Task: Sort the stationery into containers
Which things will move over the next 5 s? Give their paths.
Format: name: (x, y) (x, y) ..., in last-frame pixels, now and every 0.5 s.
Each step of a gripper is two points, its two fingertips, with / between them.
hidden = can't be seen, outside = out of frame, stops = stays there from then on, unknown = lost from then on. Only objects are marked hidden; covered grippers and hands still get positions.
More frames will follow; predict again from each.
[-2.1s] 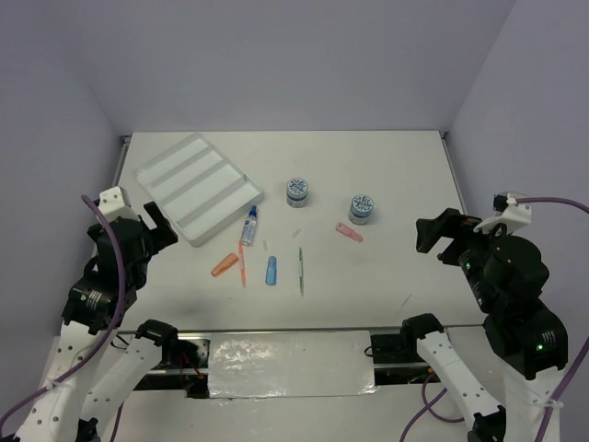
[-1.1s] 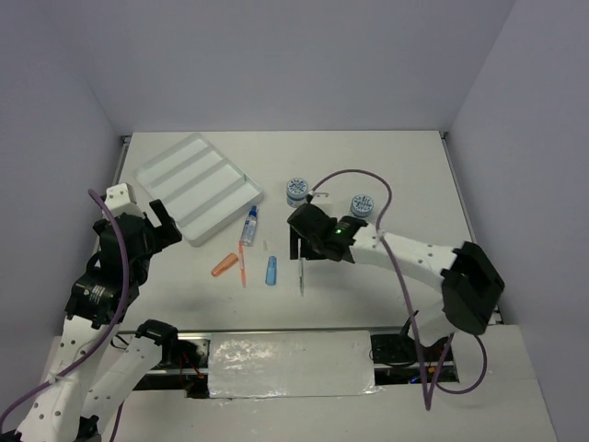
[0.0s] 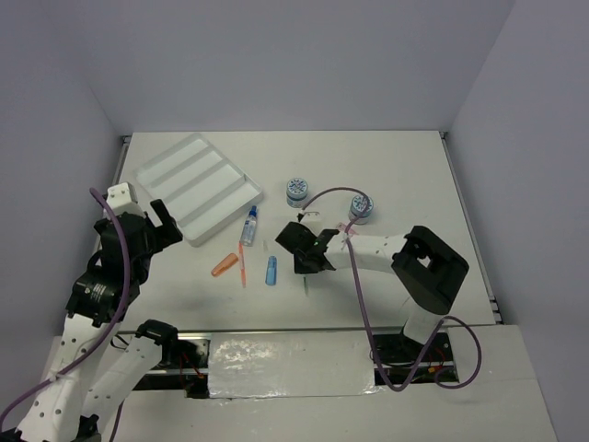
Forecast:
thin green pen: (305, 271) (328, 266) (362, 263) (361, 266) (360, 269) (350, 270) (329, 272) (308, 259) (305, 257) (303, 252) (302, 250)
clear cap of the green pen: hidden (296, 233) hidden hidden hidden hidden hidden (302, 205) (298, 203) (297, 206) (297, 208)
robot's left gripper: (138, 231)/(173, 218) (230, 217)/(262, 219) (279, 218)/(299, 228) (286, 226)/(301, 235) (288, 228)/(300, 234) (294, 231)/(297, 232) (301, 195)/(304, 195) (298, 204)/(300, 204) stops
robot's right gripper: (305, 267)/(305, 267) (334, 249)/(334, 249) (363, 258)/(363, 258) (361, 261)/(361, 261) (361, 264)/(361, 264) (354, 266)/(354, 266) (329, 267)/(329, 267) (307, 254)/(307, 254) (304, 252)/(304, 252) (303, 247)/(303, 247) (301, 245)/(301, 245)

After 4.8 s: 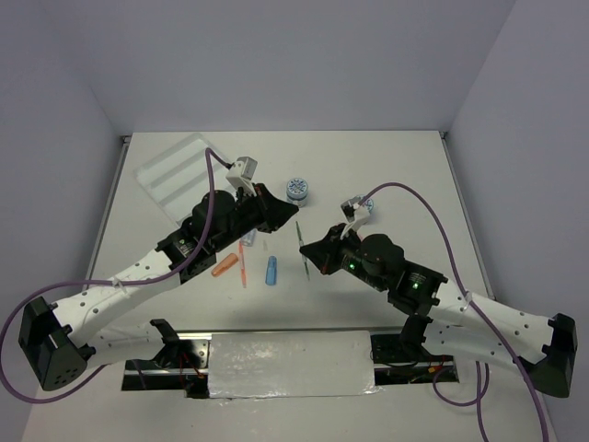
thin green pen: (303, 250) (302, 249) (302, 248) (299, 248) (296, 248) (295, 247) (294, 243) stops
clear cap of the green pen: (297, 207) (297, 208) (297, 208) (297, 209) (294, 206) (291, 203) (291, 203) (290, 203) stops
robot's left gripper: (294, 206)/(297, 206) (294, 208)/(297, 208) (294, 208)/(297, 208) (294, 209)/(297, 209) (289, 204)/(292, 204) (287, 202)/(291, 202) (287, 202)/(291, 202) (285, 202)/(289, 202) stops
robot's right gripper: (302, 246)/(302, 246) (301, 244)/(301, 244) (302, 243)/(302, 243) (299, 242)/(299, 242) (294, 244)/(294, 244) (294, 243)/(294, 243) (293, 238)/(293, 238) stops

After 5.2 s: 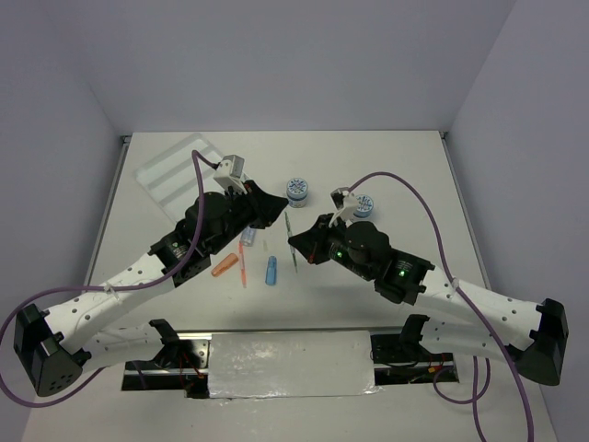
thin green pen: (291, 242) (291, 239) (291, 236) (290, 231) (287, 225) (284, 221) (285, 224) (290, 231) stops
clear cap of the green pen: (286, 200) (287, 200) (287, 200) (285, 198) (282, 193) (280, 190) (283, 194) (289, 201) (290, 204) (289, 205) hidden
robot's left gripper: (283, 199)/(287, 199) (283, 199)/(287, 199) (284, 201)/(288, 200) (284, 201)/(288, 201) (282, 204)/(290, 204) (280, 206)/(288, 208) (287, 212)/(291, 214) (293, 217)/(297, 224) (283, 197)/(298, 215) (287, 196)/(297, 206) (290, 203)/(297, 211)
robot's right gripper: (291, 237)/(291, 237) (291, 235)/(291, 235) (291, 231)/(291, 231) (290, 226)/(290, 226) (286, 215)/(286, 215) (284, 216)/(284, 216) (276, 229)/(284, 221) (278, 234)/(279, 232) (277, 238)/(279, 236) stops

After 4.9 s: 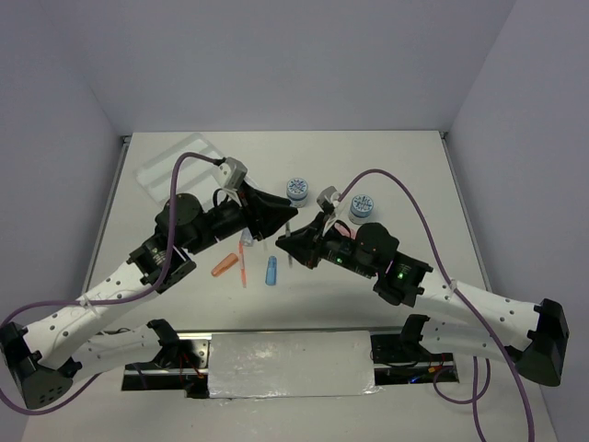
thin green pen: (289, 236) (288, 234) (291, 220) (291, 216) (290, 213) (281, 213) (258, 208) (228, 192) (225, 195) stops
clear cap of the green pen: hidden hidden hidden hidden hidden (278, 184) (266, 185) hidden hidden hidden (242, 183)
robot's left gripper: (289, 201)/(297, 209) (293, 207)/(296, 210) (295, 190)/(298, 192) (291, 189)/(294, 191) (293, 186)/(296, 187) (262, 183)/(294, 189) (147, 181)/(181, 171) (141, 234)/(177, 231) (137, 234)/(173, 228) (145, 233)/(181, 228) (218, 264)/(248, 262)
robot's right gripper: (276, 240)/(278, 237) (276, 238)/(278, 236) (280, 217)/(283, 215) (279, 216)/(282, 214) (280, 211)/(282, 209) (269, 216)/(271, 214) (248, 205)/(251, 205) (218, 186)/(220, 188) (214, 191)/(229, 203) (226, 174)/(253, 186) (288, 212)/(314, 213)

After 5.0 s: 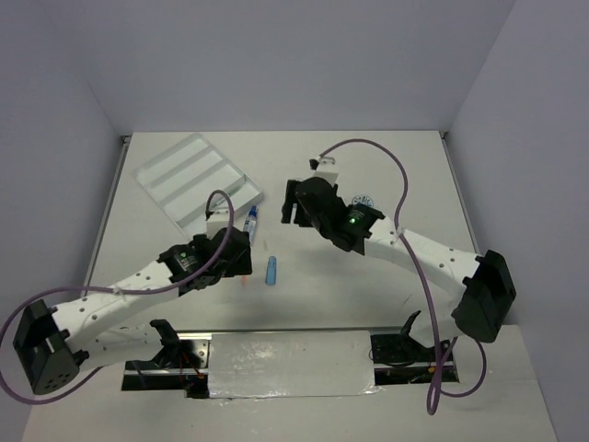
thin orange pen: (242, 264) (242, 264) (242, 264) (242, 264) (243, 263) (241, 261) (236, 243) (203, 244) (190, 245) stops
robot's left gripper: (217, 262)/(247, 260) (231, 275)/(253, 272) (238, 271)/(252, 268) (238, 268)/(247, 266) (240, 263)/(246, 261) (238, 263)/(243, 262) (234, 241)/(239, 240) (192, 232)/(197, 232) (189, 243)/(194, 244) stops
robot's right gripper: (283, 207)/(310, 208) (299, 226)/(325, 224) (303, 231)/(328, 228) (303, 232)/(328, 229) (302, 233)/(326, 230) (299, 234)/(323, 231) (279, 233)/(302, 229) (261, 242)/(280, 238) (262, 242)/(275, 239) (264, 244)/(272, 242) (271, 245)/(271, 245)

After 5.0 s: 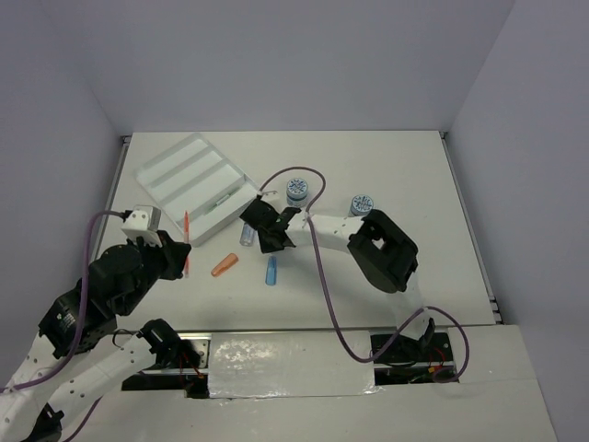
thin orange pen: (187, 245) (243, 253) (282, 257) (291, 258) (290, 256) (289, 255) (288, 255) (286, 253) (285, 249) (284, 247) (284, 243)
clear cap of the orange pen: hidden (321, 204) (322, 201) (310, 204) (302, 212) (300, 215) (298, 217) (296, 218) (294, 217) stops
robot's left gripper: (186, 243)/(191, 243) (242, 247)/(246, 248) (284, 255)/(286, 257) (291, 257)/(293, 259) (289, 255)/(291, 257) (288, 254)/(290, 256) (287, 254)/(289, 256) (286, 250)/(288, 252) (284, 246)/(287, 248) stops
robot's right gripper: (272, 246)/(272, 246) (302, 206)/(302, 206) (326, 198)/(326, 198) (312, 202)/(312, 202) (303, 212)/(303, 212) (301, 215)/(301, 215) (299, 216)/(299, 216) (296, 218)/(296, 218) (293, 218)/(293, 218) (291, 223)/(294, 222) (282, 233)/(289, 229)

